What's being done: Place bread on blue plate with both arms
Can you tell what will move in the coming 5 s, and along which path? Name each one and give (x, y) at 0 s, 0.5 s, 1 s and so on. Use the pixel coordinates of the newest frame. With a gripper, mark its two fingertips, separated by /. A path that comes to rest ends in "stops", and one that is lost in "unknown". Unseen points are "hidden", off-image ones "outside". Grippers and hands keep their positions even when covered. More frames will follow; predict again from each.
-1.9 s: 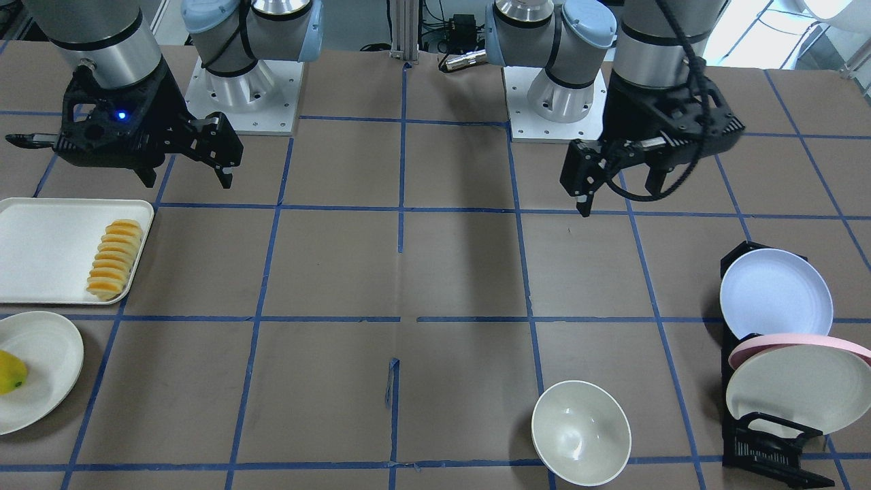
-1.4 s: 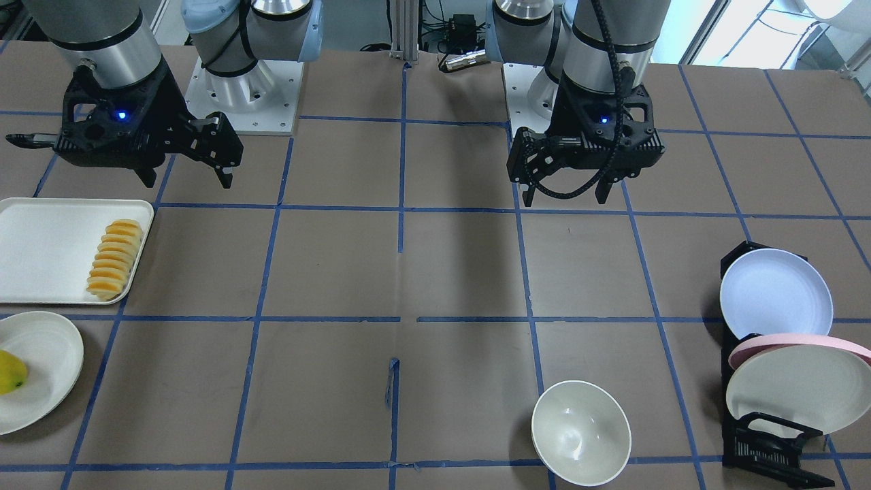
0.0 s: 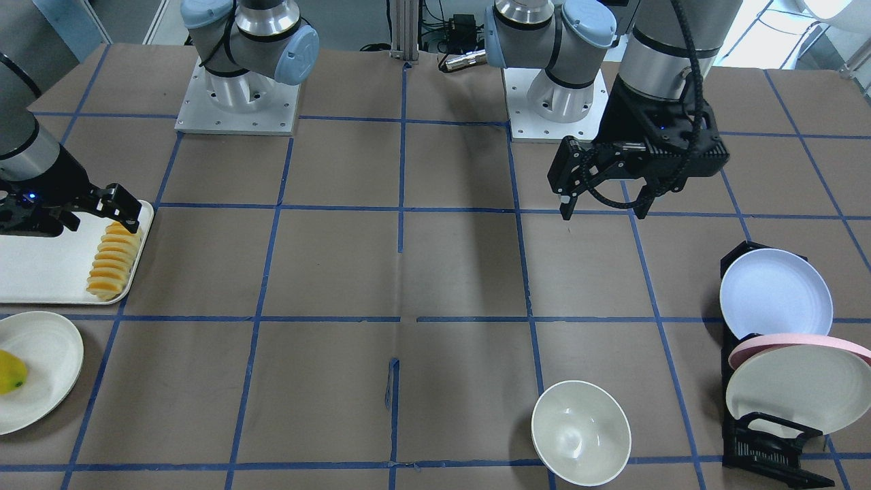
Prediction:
ridged yellow bread: (114, 259) (114, 259) (114, 259) (106, 259) (98, 259) (91, 258) (87, 254) (85, 250) (86, 248) stops
robot's left gripper: (633, 216)/(566, 216) (654, 220)/(588, 224) (653, 243)/(590, 246) (658, 252)/(596, 255) (660, 249)/(597, 252) (667, 250)/(604, 255) (720, 239)/(663, 254) (805, 223)/(763, 251) (828, 232)/(801, 263) (841, 262)/(816, 288) (845, 270)/(822, 292)
robot's right gripper: (138, 228)/(82, 226) (127, 246)/(78, 242) (137, 251)/(92, 249) (131, 254)/(106, 253) (110, 254)/(105, 254) (98, 252)/(92, 252) (98, 248)/(92, 248) (93, 240)/(86, 241) (94, 238)/(87, 239) stops

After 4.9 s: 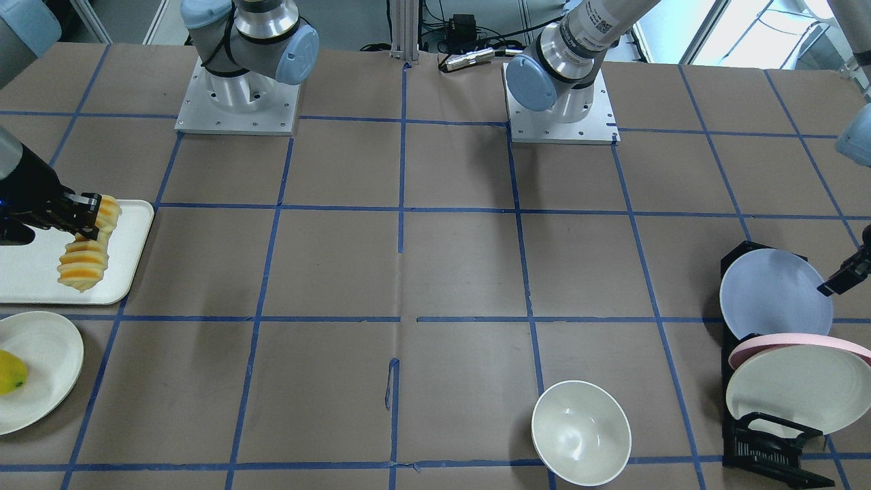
ridged yellow bread: (88, 244) (89, 243) (90, 243) (96, 242) (115, 239) (134, 237) (149, 237) (163, 238) (177, 238) (185, 239) (193, 241)
blue plate: (776, 298) (776, 298) (776, 298) (776, 298) (776, 298) (776, 298) (781, 290) (788, 281) (780, 272) (664, 275) (548, 277)
robot's left gripper: (846, 269)/(823, 292) (832, 276)/(817, 291) (824, 282)/(817, 288) (823, 283)/(823, 283) (821, 283)/(821, 283) (820, 283)/(816, 287) (814, 289)/(814, 289) (832, 282)/(832, 282) (834, 238)/(834, 238) (763, 219)/(763, 219) (626, 269)/(626, 269)
robot's right gripper: (96, 236)/(90, 236) (98, 235)/(93, 236) (100, 235)/(94, 235) (100, 233)/(95, 233) (131, 230)/(126, 230) (143, 227)/(138, 227) (145, 226)/(139, 226) (174, 227)/(168, 226) (183, 225)/(177, 225) (200, 224)/(195, 224) (204, 224)/(198, 224)

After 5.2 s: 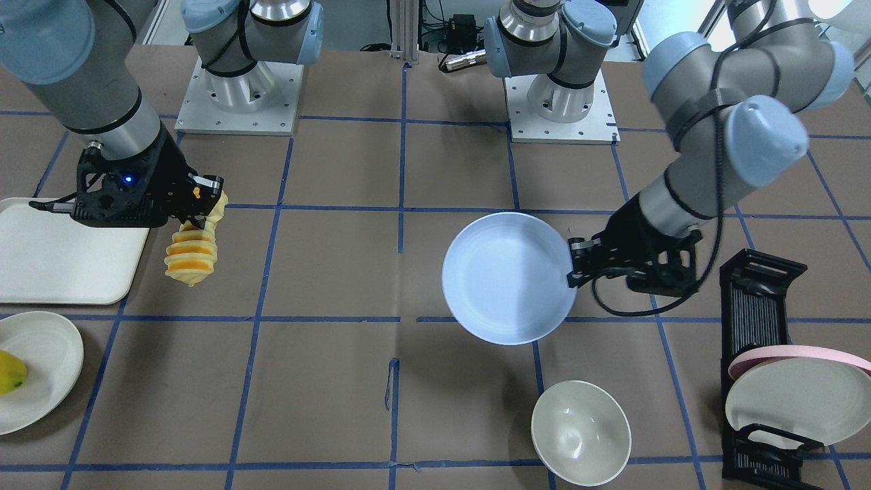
ridged yellow bread: (196, 241) (202, 239) (242, 241) (300, 245) (348, 272) (394, 297) (416, 308) stops
blue plate: (509, 278) (434, 300) (409, 309) stops
robot's left gripper: (574, 282)/(574, 282) (477, 318)/(477, 318) (463, 316)/(456, 314) (533, 303)/(481, 296) (592, 222)/(529, 222) (598, 181)/(534, 188) (588, 175)/(524, 182) (583, 176)/(519, 182) (574, 181)/(510, 185) (574, 177)/(509, 180) (573, 175)/(508, 177)
robot's right gripper: (203, 225)/(197, 225) (205, 225)/(199, 225) (246, 221)/(240, 221) (304, 230)/(300, 230) (357, 257)/(352, 257) (400, 282)/(396, 282) (426, 297)/(414, 297) (436, 297)/(395, 295) (375, 282)/(323, 281) (250, 246)/(184, 243) (243, 207)/(172, 204)

